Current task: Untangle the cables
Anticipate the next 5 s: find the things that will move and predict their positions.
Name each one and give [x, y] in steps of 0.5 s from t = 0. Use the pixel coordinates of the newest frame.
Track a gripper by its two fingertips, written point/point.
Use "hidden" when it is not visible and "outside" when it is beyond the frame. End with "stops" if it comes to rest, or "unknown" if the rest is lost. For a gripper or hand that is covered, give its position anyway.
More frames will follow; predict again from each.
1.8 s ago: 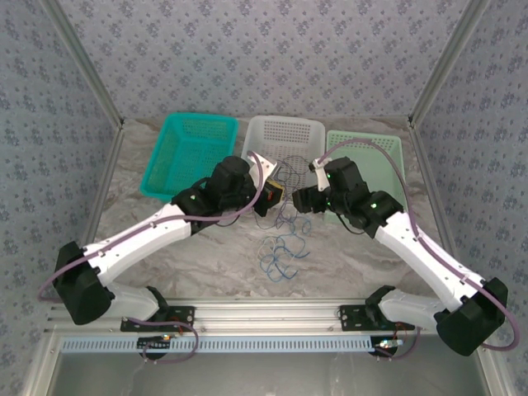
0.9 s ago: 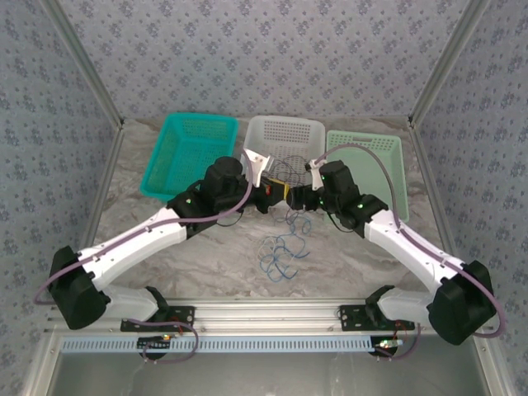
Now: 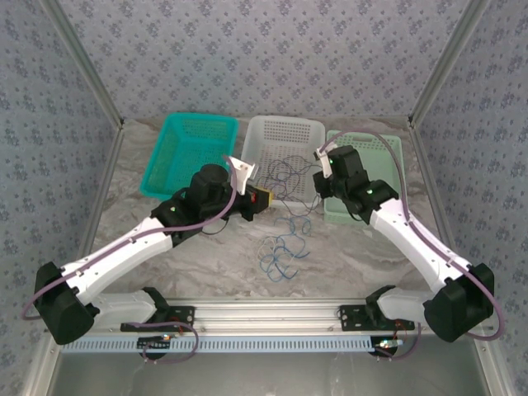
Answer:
dark purple cable: [290, 191] [290, 195] [283, 183] [277, 177] [278, 174] [282, 163] [280, 160] [278, 166] [280, 174] stops
robot's left gripper: [272, 195]/[272, 195] [271, 200]/[271, 200] [257, 192]/[257, 192] [242, 189]/[242, 190] [242, 178]/[243, 178] [255, 144]/[256, 145] [268, 133]/[268, 133] [267, 152]/[268, 152] [253, 153]/[266, 154] [263, 162]/[280, 166] [240, 185]/[262, 194]
robot's right gripper: [319, 176]/[325, 174] [317, 175]/[338, 167] [329, 173]/[351, 168] [340, 165]/[347, 164] [345, 141]/[345, 141] [329, 142]/[330, 142] [325, 139]/[326, 139] [310, 138]/[314, 137] [300, 146]/[324, 137] [301, 148]/[325, 140] [302, 190]/[323, 187]

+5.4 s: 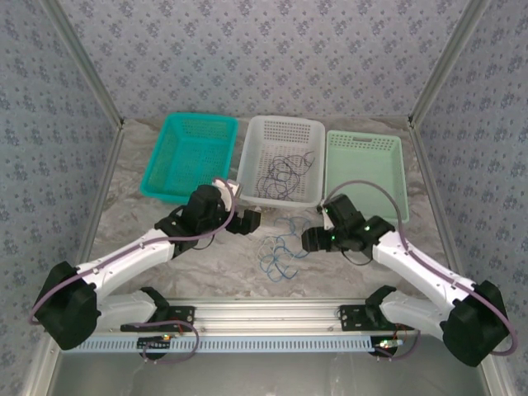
short blue cable: [285, 259] [285, 259] [285, 259] [287, 258] [289, 257] [296, 243] [295, 235] [292, 232] [287, 227] [285, 223] [285, 219]
long thin blue cable: [285, 247] [285, 247] [285, 247] [285, 246] [285, 246] [293, 241] [293, 240] [290, 239] [287, 237] [285, 234] [285, 232]
robot's left gripper: [234, 205]/[259, 214] [235, 204]/[259, 212] [235, 204]/[259, 212] [235, 204]/[259, 211] [234, 205]/[259, 212] [253, 212]/[273, 222] [269, 225]/[285, 236] [282, 223]/[288, 227] [276, 216]/[277, 216] stops
robot's right gripper: [306, 242]/[325, 241] [304, 251]/[318, 253] [304, 249]/[310, 250] [302, 250]/[310, 252] [308, 250]/[308, 250] [321, 230]/[321, 230] [316, 227]/[317, 227] [311, 226]/[312, 226] [312, 229]/[334, 236] [300, 228]/[322, 233] [281, 230]/[304, 233]

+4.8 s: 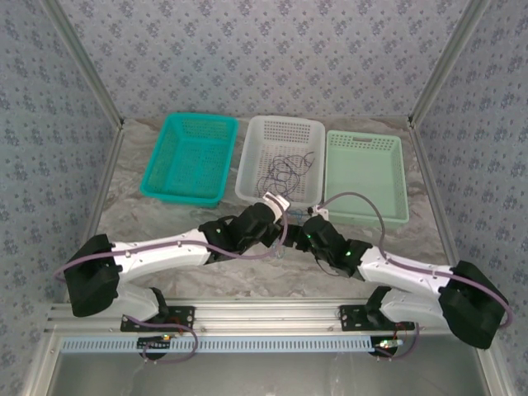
short blue cable: [286, 221] [280, 214] [276, 210] [276, 210] [276, 210] [275, 207] [275, 208] [277, 213] [277, 213] [279, 215] [270, 205]
robot's left gripper: [276, 215]/[276, 215] [269, 205]/[269, 205] [266, 201]/[267, 201] [269, 202]/[269, 203] [267, 202]/[268, 203] [261, 199]/[262, 200] [259, 200]/[260, 200] [264, 204]/[264, 204] [265, 205]/[265, 205] [267, 206]/[267, 207] [260, 200]/[261, 200]
robot's right gripper: [284, 230]/[307, 233] [287, 236]/[309, 240] [290, 236]/[313, 239] [281, 234]/[304, 232] [285, 233]/[289, 232] [293, 246]/[297, 245] [293, 232]/[312, 229] [299, 212]/[319, 208] [286, 212]/[300, 206] [284, 210]/[299, 202] [291, 208]/[291, 208]

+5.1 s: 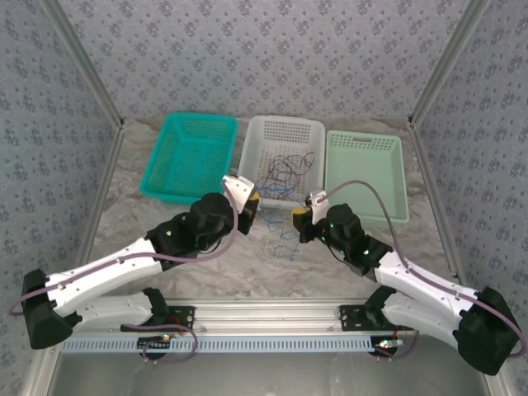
short blue cable: [267, 202] [251, 187] [239, 176] [244, 179] [263, 194] [272, 199] [282, 199] [296, 205] [307, 209] [313, 207] [318, 203]
long thin blue cable: [285, 233] [284, 231] [282, 240] [281, 248] stops
robot's left gripper: [256, 195]/[257, 196] [241, 184]/[242, 185] [218, 169]/[219, 169] [227, 172]/[228, 173] [254, 190]/[254, 190] [265, 191]/[265, 192] [274, 192]/[275, 192] [294, 209]/[294, 209] [305, 212]/[305, 212] [288, 205]/[304, 217] [296, 208]/[313, 217]
robot's right gripper: [293, 212]/[293, 212] [294, 237]/[295, 237] [296, 251]/[296, 251] [287, 247]/[307, 238] [298, 198]/[315, 196] [289, 186]/[300, 189] [291, 179]/[296, 181] [302, 167]/[302, 167] [310, 171]/[311, 171] [334, 167]/[334, 167] [339, 164]/[339, 164]

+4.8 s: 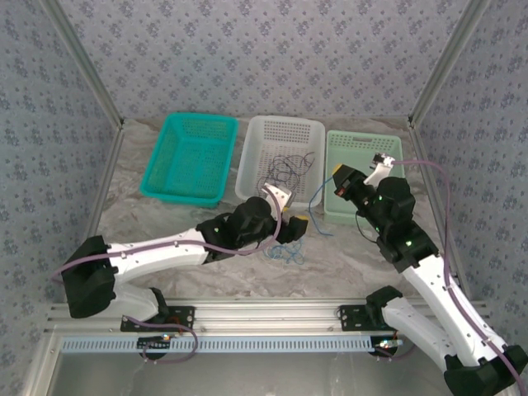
short blue cable: [318, 206] [319, 200] [321, 197] [330, 201] [338, 204] [367, 195] [362, 189] [353, 179] stops
robot's left gripper: [288, 207]/[306, 219] [304, 209]/[320, 213] [320, 215]/[324, 216] [328, 222]/[329, 223] [311, 223]/[319, 231] [279, 203]/[306, 224] [260, 210]/[287, 225] [250, 211]/[278, 224] [229, 215]/[257, 219] [233, 217]/[260, 220] [233, 217]/[260, 220]
robot's right gripper: [337, 166]/[338, 166] [338, 159]/[338, 160] [340, 157]/[341, 157] [348, 153]/[349, 154] [354, 163]/[355, 164] [379, 146]/[380, 146] [373, 149]/[374, 150] [354, 143]/[376, 148] [309, 224]/[324, 220] [298, 247]/[312, 242] [295, 240]/[308, 238]

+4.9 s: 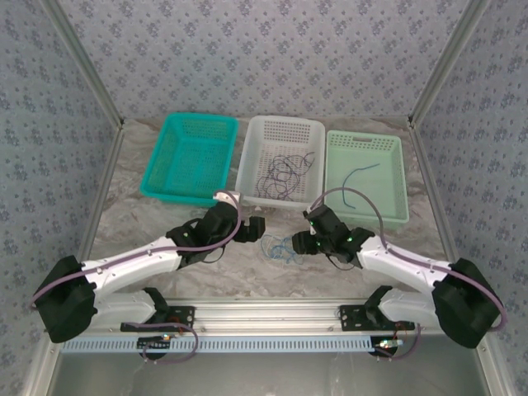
long thin blue cable: [283, 248] [283, 249] [283, 249] [282, 249] [282, 248] [288, 235] [293, 229] [292, 224] [290, 213] [288, 203] [299, 174]
thin white cable: [278, 251] [278, 251] [278, 251] [278, 250] [277, 250] [283, 238] [288, 230] [287, 230] [285, 229] [283, 229] [282, 226]
robot's left gripper: [233, 217]/[260, 220] [232, 219]/[260, 222] [232, 218]/[259, 221] [231, 219]/[259, 222] [231, 219]/[258, 222] [242, 218]/[268, 226] [260, 207]/[284, 221] [262, 201]/[285, 214] [274, 202]/[291, 212] [273, 205]/[289, 214] [272, 207]/[288, 215]
robot's right gripper: [296, 241]/[310, 239] [296, 234]/[303, 234] [293, 235]/[302, 235] [293, 237]/[303, 237] [299, 240]/[299, 240] [296, 213]/[297, 213] [287, 208]/[288, 208] [281, 211]/[281, 211] [281, 207]/[281, 207] [300, 179]/[300, 179] [349, 143]/[349, 143]

